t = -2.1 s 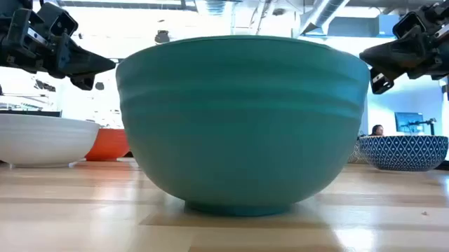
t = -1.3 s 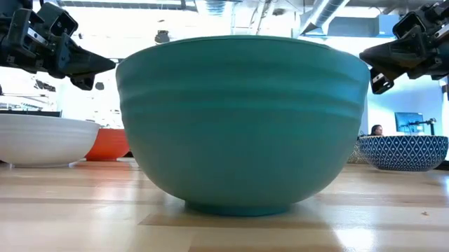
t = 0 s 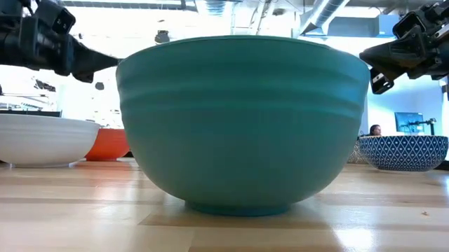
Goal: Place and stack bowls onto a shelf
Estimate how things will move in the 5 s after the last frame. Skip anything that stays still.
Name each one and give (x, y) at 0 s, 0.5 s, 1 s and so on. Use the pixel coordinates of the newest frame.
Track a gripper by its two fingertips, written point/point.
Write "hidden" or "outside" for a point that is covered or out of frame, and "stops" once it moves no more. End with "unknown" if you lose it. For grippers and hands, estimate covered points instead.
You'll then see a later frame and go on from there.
robot's left gripper: (117, 57)/(117, 57) (119, 43)/(119, 43) (126, 36)/(125, 28) (132, 25)/(137, 15) (146, 42)/(153, 33) (144, 48)/(150, 39) (143, 48)/(150, 40) (143, 48)/(150, 40) (143, 49)/(150, 41) (133, 59)/(139, 52) (131, 60)/(138, 53)
robot's right gripper: (363, 62)/(359, 66) (363, 52)/(359, 58) (342, 58)/(341, 64) (331, 66)/(335, 74) (367, 124)/(379, 125) (381, 151)/(393, 151) (382, 159)/(384, 159) (356, 101)/(358, 102) (297, 82)/(298, 83) (288, 101)/(290, 101) (287, 96)/(292, 97)

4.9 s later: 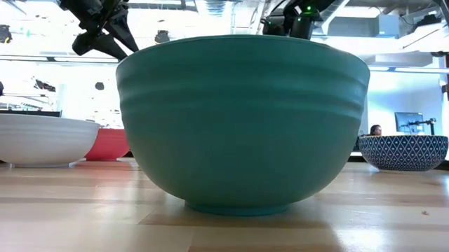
blue diamond-patterned bowl: (403, 153) (403, 153) (403, 153) (403, 153) (400, 151) (386, 146) hidden hidden hidden (277, 38) hidden
robot's left gripper: (131, 60)/(138, 52) (131, 60)/(139, 51) (139, 70)/(147, 62) (146, 73)/(155, 64) (145, 73)/(154, 64) (182, 79)/(191, 66) (241, 73)/(251, 63) (265, 64)/(276, 52) (269, 58)/(274, 53) (255, 25)/(262, 15) (226, 8)/outside
robot's right gripper: (286, 100)/(292, 101) (313, 71)/(319, 72) (376, 104)/(383, 104) (407, 149)/(419, 147) (408, 163)/(412, 162) (374, 134)/(376, 135) (328, 106)/(330, 106) (315, 76)/(317, 77) (308, 59)/(310, 60) (293, 49)/(295, 49) (287, 74)/(288, 74)

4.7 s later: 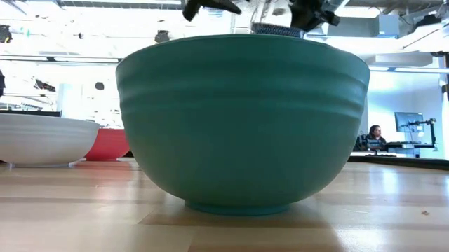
robot's left gripper: (239, 10)/outside (223, 16)/(231, 8) (218, 23)/(226, 16) (219, 25)/(226, 18) (214, 30)/(222, 23) (214, 30)/(222, 23) (214, 29)/(222, 23) (214, 31)/(223, 23) (237, 42)/(247, 32) (225, 31)/(233, 18) (221, 21)/(231, 6)
robot's right gripper: (290, 49)/(291, 50) (284, 84)/(285, 84) (281, 88)/(286, 90) (268, 68)/(275, 73) (268, 81)/(274, 85) (274, 82)/(280, 85) (279, 79)/(285, 82) (316, 67)/(320, 72) outside outside outside

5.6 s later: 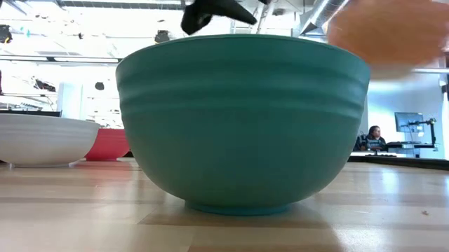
orange textured bowl with teal interior: (389, 34) (321, 30) (309, 55) (306, 43) (304, 32) (301, 21) (290, 16) (267, 23) hidden hidden hidden
robot's left gripper: (258, 23)/(268, 6) (266, 30)/(276, 16) (264, 31)/(274, 19) (266, 42)/(275, 33) (271, 43)/(276, 38) (273, 40)/(275, 38) (267, 37)/(267, 37) (247, 51)/(247, 51) (249, 66)/(249, 66) (248, 67)/(250, 66) (246, 66)/(253, 61)
robot's right gripper: (389, 68)/(392, 70) (332, 55)/(335, 56) (327, 62)/(329, 62) (310, 54)/(312, 55) (311, 40)/(313, 41) (296, 1)/(299, 5) outside outside (318, 14)/(322, 18) (307, 23)/(311, 26) (292, 31)/(296, 34)

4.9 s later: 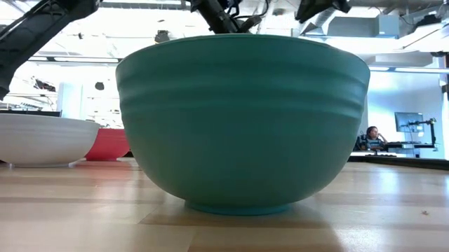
robot's left gripper: (247, 68)/(254, 63) (238, 67)/(245, 63) (237, 65)/(244, 61) (237, 69)/(245, 66) (234, 75)/(242, 72) (236, 60)/(244, 57) (235, 71)/(243, 69) (238, 69)/(246, 67) (238, 73)/(245, 72) (239, 68)/(247, 66) (241, 77)/(249, 75)
robot's right gripper: (295, 26)/(298, 29) (296, 52)/(300, 55) (292, 72)/(296, 75) (286, 76)/(289, 79) (289, 79)/(293, 82) (291, 76)/(294, 78) (294, 76)/(297, 79) (287, 69)/(290, 72) (286, 77)/(289, 80) (288, 75)/(291, 78) (284, 70)/(287, 73)

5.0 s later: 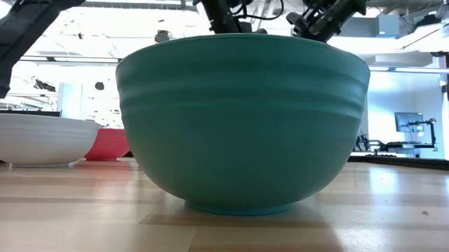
robot's left gripper: (241, 77)/(249, 75) (242, 77)/(250, 75) (238, 59)/(245, 57) (236, 60)/(243, 57) (233, 54)/(241, 51) (231, 74)/(238, 72) (248, 86)/(255, 83) (240, 82)/(248, 78) (245, 45)/(253, 41) (240, 60)/(247, 57) (241, 55)/(248, 52)
robot's right gripper: (284, 70)/(287, 73) (284, 80)/(287, 83) (286, 68)/(289, 71) (284, 69)/(286, 72) (299, 58)/(301, 61) (325, 64)/(328, 66) (332, 57)/(334, 59) (311, 45)/(313, 48) (288, 54)/(289, 57) (283, 66)/(284, 68) (287, 58)/(288, 60)

